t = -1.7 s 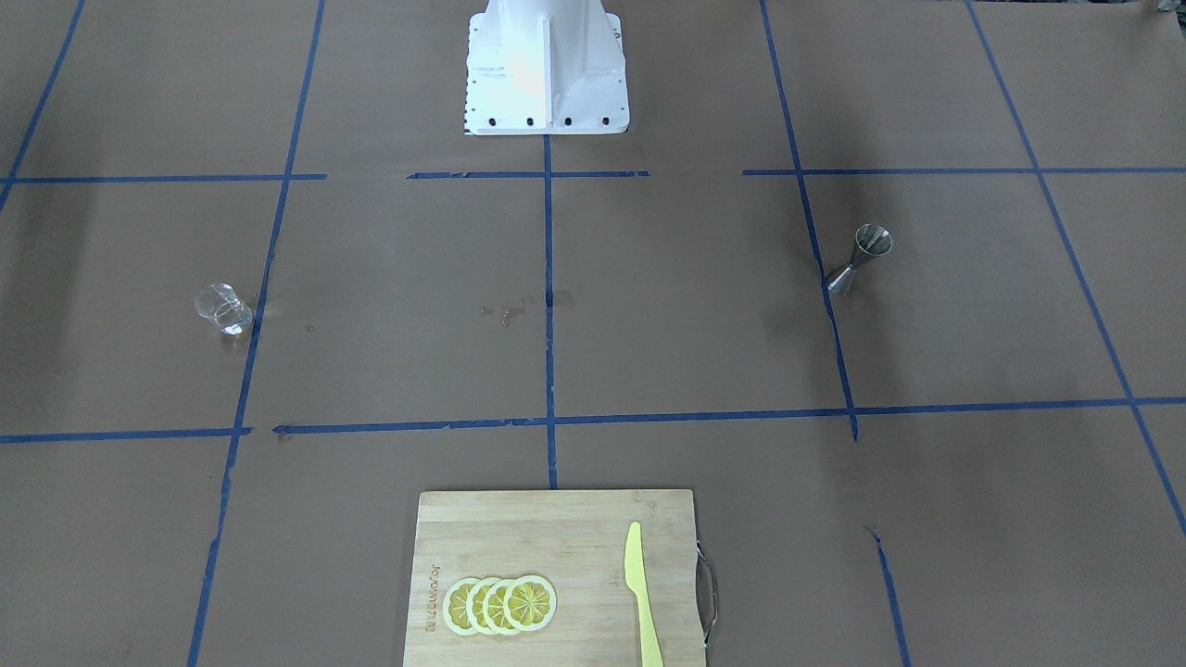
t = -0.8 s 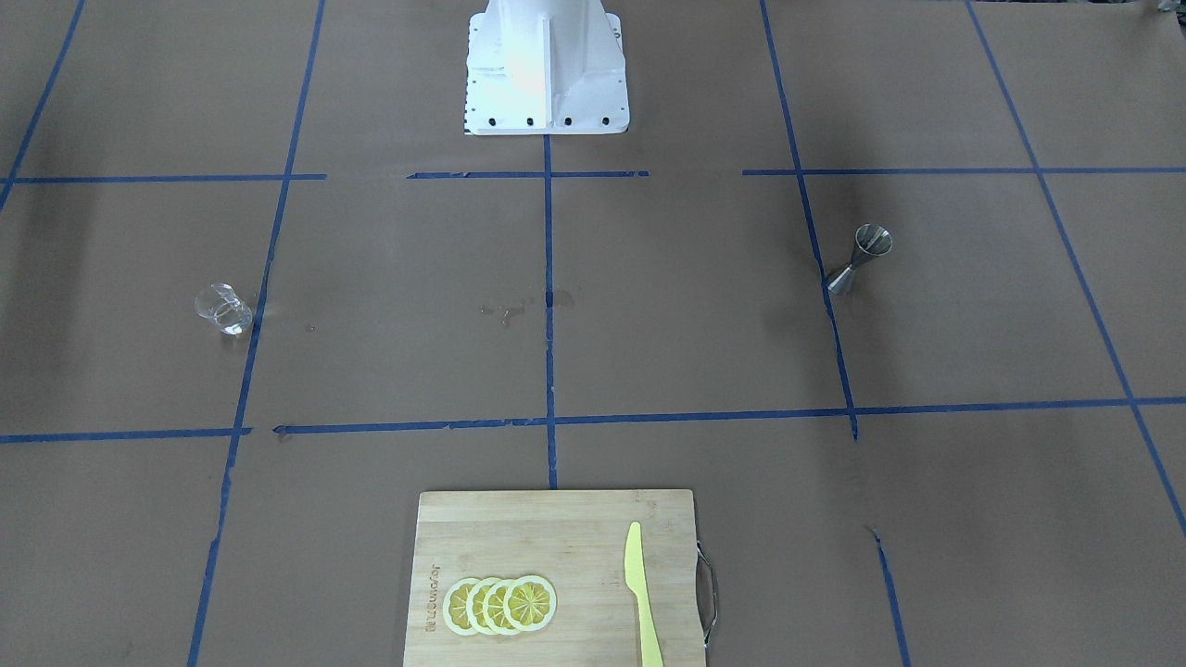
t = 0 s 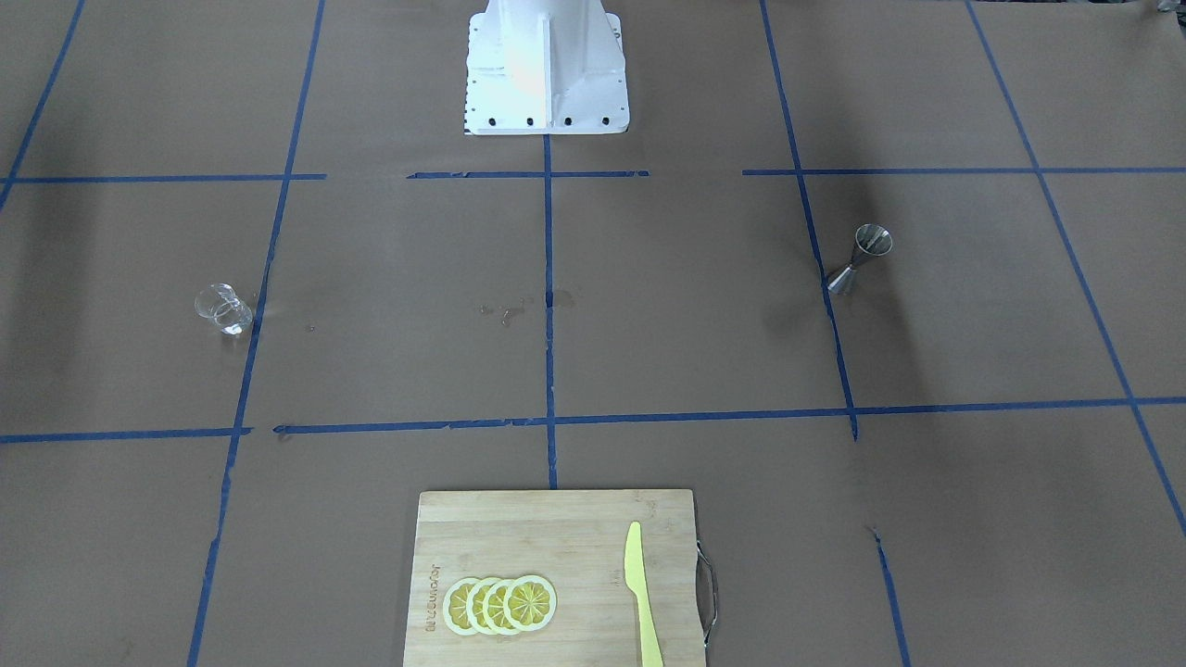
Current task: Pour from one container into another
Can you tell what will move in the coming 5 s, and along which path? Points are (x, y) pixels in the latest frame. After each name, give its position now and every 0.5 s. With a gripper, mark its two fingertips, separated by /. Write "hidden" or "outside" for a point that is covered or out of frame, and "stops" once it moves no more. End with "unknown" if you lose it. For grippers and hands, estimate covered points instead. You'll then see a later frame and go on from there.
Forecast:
robot's left gripper: outside outside outside outside (1141, 269)/(1058, 234) (1029, 255)/(949, 235) (997, 253)/(920, 248) (969, 255)/(900, 258) (936, 252)/(871, 254) (921, 252)/(857, 254) (915, 256)/(852, 259)

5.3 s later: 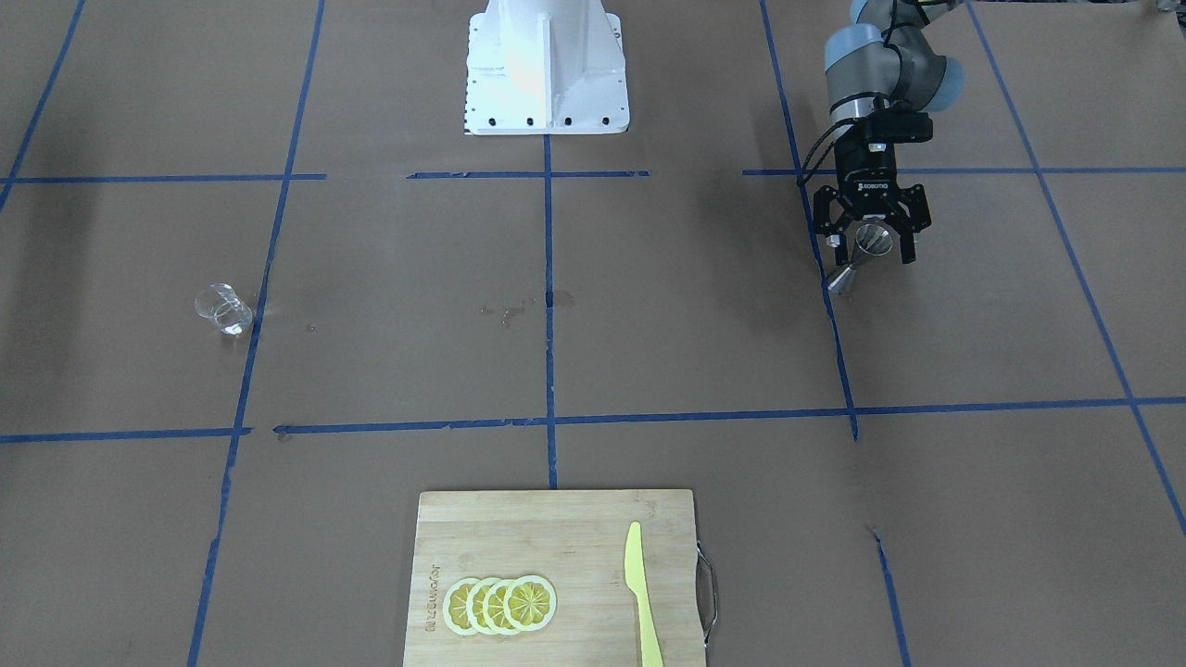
robot's left gripper: (908, 264)/(847, 266) (902, 269)/(842, 271) (893, 270)/(834, 271) (883, 271)/(832, 272) (869, 270)/(830, 270) (869, 269)/(828, 268) (869, 269)/(828, 268) (867, 268)/(826, 267) (869, 269)/(828, 268) (875, 271)/(833, 270) (879, 273)/(837, 272)

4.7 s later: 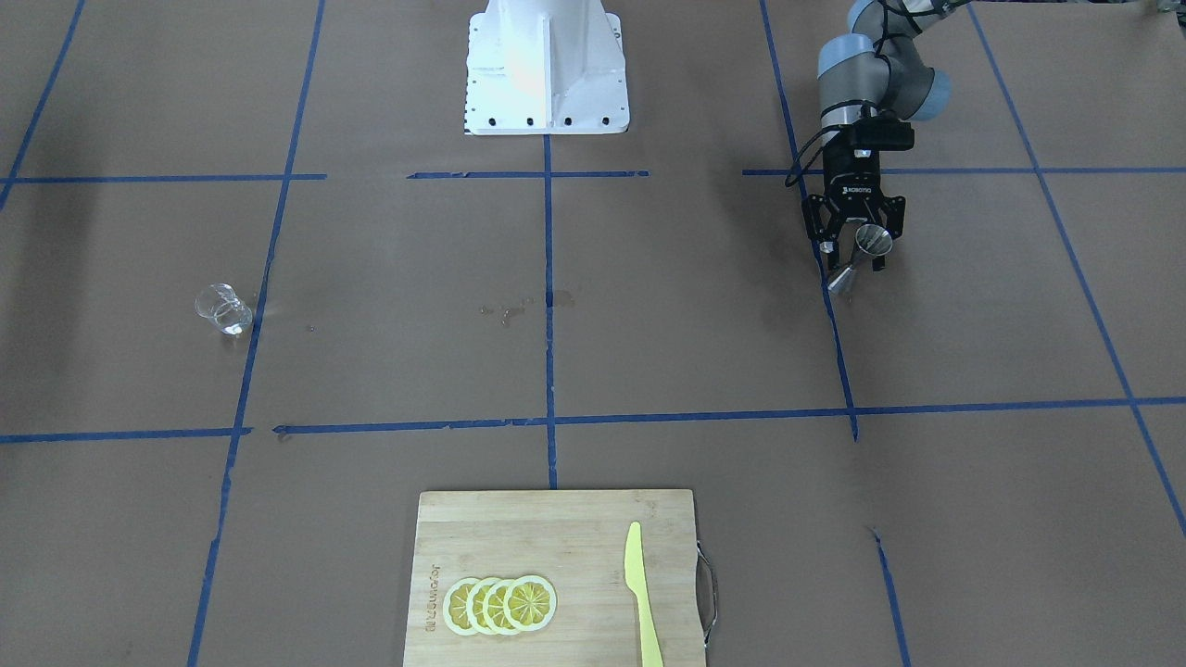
steel double jigger: (860, 258) (860, 258) (859, 251) (857, 239) (855, 228) (820, 230) (779, 234) (724, 238) (639, 240) (555, 242) (537, 243)
robot's left gripper: (877, 272)/(836, 271) (875, 274)/(837, 274) (860, 277)/(845, 277) (858, 275)/(844, 275) (856, 257)/(841, 256) (833, 242)/(817, 238) (777, 252)/(761, 245) (695, 277)/(684, 265) (603, 257)/(598, 241) (543, 268)/(540, 252) (529, 270)/(524, 254)

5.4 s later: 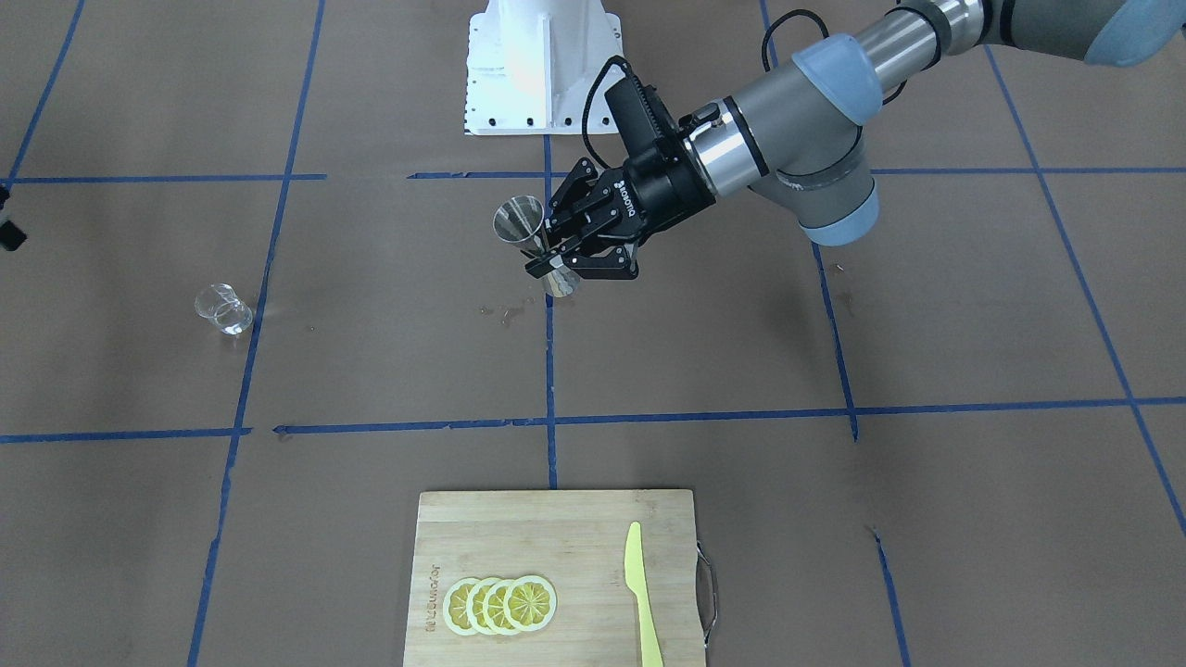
robot's right gripper: (23, 242)/outside (168, 222)/(104, 218) (221, 239)/(153, 233) (234, 276)/(166, 270) (240, 284)/(172, 280) (252, 306)/(186, 300) (249, 316)/(182, 309) (248, 320)/(182, 312) (255, 325)/(191, 317) (248, 331)/(201, 326) (239, 332)/(204, 328)

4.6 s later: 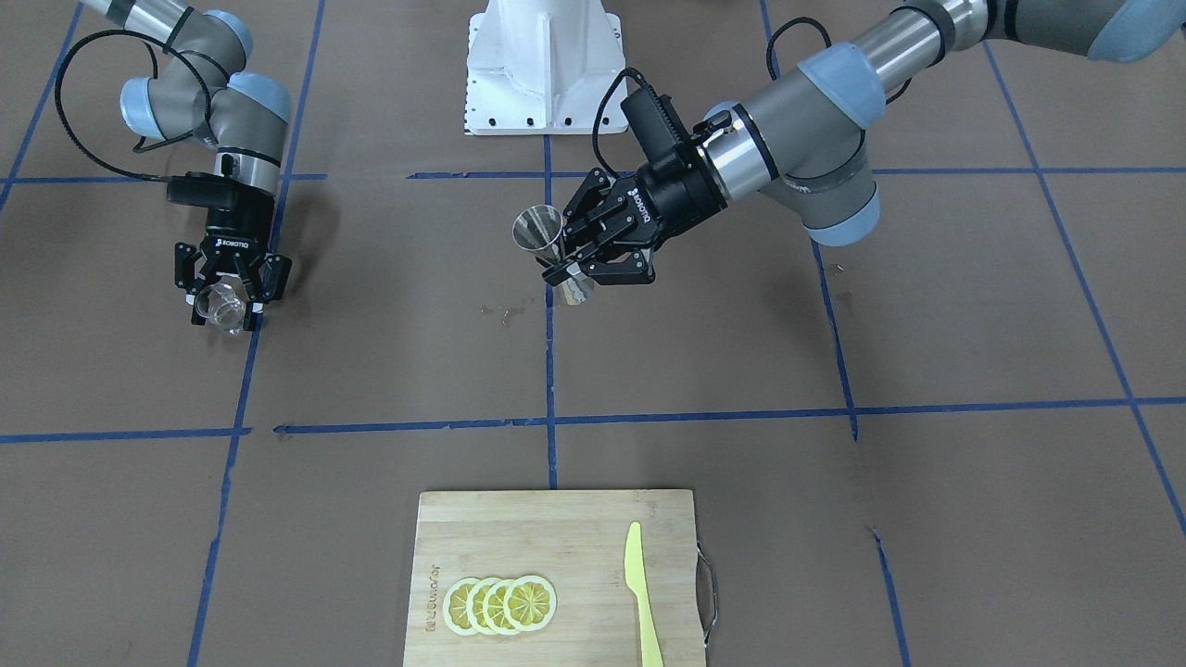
small clear glass cup: (224, 308) (227, 301) (230, 294) (245, 292) (270, 295) (292, 286) (300, 248) (333, 224) (379, 209) (422, 196) (437, 196)
robot's right gripper: (245, 332)/(203, 327) (239, 331)/(204, 327) (246, 322)/(210, 319) (252, 311)/(214, 311) (287, 318)/(247, 321) (325, 312)/(282, 320) (333, 261)/(282, 269) (394, 235)/(340, 239) (430, 227)/(376, 227) (444, 232)/(393, 228) (472, 234)/(426, 228)

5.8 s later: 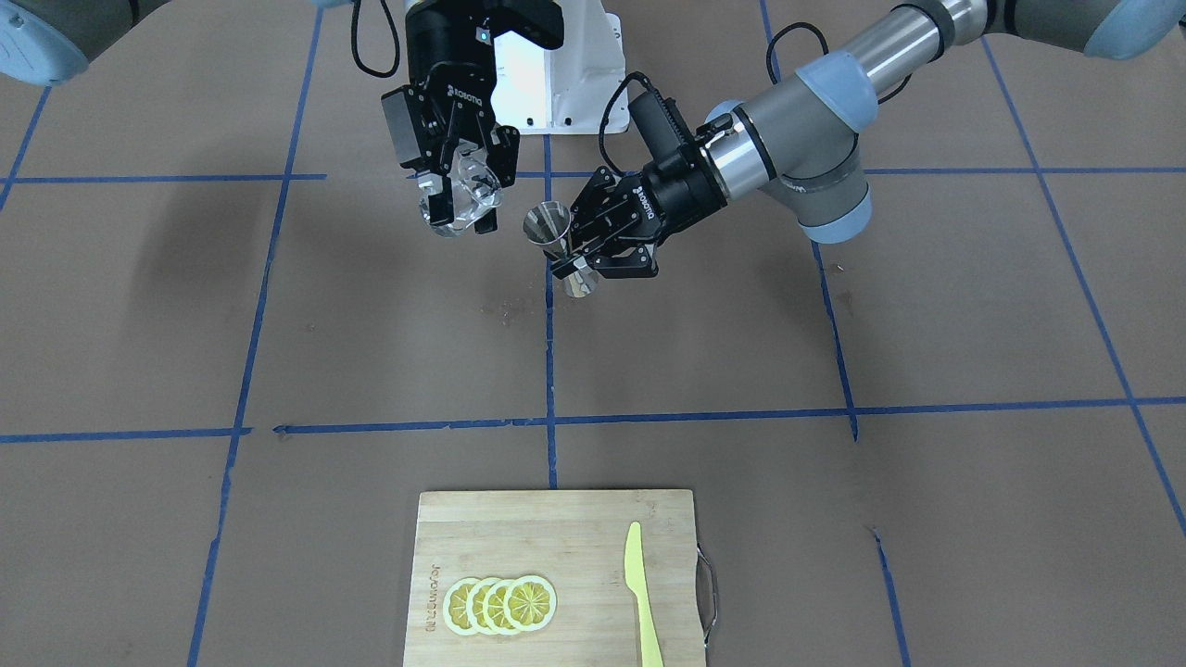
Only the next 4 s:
small clear glass cup: (461, 196) (476, 196) (487, 195) (491, 192) (494, 189) (495, 186) (496, 183) (495, 169) (492, 149)
robot's right gripper: (482, 226)/(444, 219) (495, 221)/(458, 212) (507, 231)/(472, 220) (502, 230)/(470, 216) (510, 220)/(481, 204) (510, 218)/(482, 201) (511, 215)/(483, 198) (511, 214)/(483, 197) (513, 196)/(481, 178)

